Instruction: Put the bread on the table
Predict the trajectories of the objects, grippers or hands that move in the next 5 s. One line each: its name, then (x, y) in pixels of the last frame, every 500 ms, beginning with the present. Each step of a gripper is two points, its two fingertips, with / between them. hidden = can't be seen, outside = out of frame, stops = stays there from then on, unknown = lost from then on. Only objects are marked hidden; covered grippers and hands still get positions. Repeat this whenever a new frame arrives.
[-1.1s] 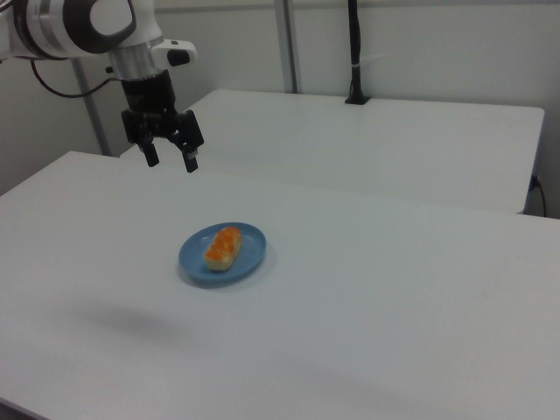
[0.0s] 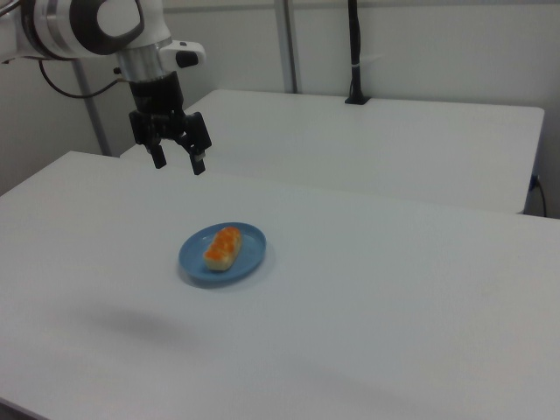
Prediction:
orange-topped bread loaf: (223, 249) (223, 249) (223, 249) (223, 249) (223, 249) (223, 249) (224, 249) (223, 248) (206, 236) (187, 229) (160, 237)
gripper: (200, 172)/(165, 167) (200, 172)/(164, 168) (205, 175)/(167, 171) (212, 185)/(175, 181) (212, 200)/(176, 197) (230, 229)/(196, 227) (244, 247)/(210, 245) (244, 254)/(216, 252) (231, 250)/(221, 249) (185, 226)/(175, 225) (138, 234)/(128, 233)

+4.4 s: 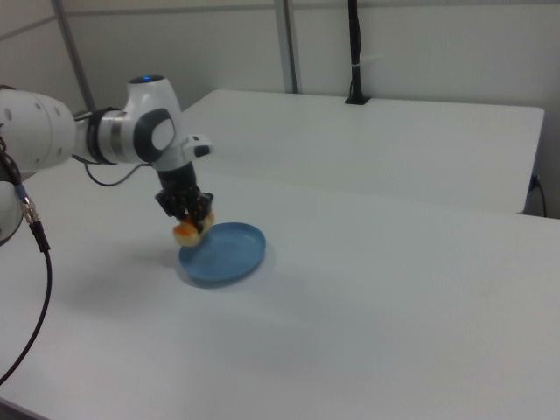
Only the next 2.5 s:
orange-topped bread loaf: (194, 227) (167, 235) (140, 243) (135, 245) stops
gripper: (202, 232)/(192, 231) (146, 228)/(136, 226) (144, 251)/(129, 248) (152, 232)/(122, 228) (180, 186)/(145, 185) (201, 170)/(164, 168)

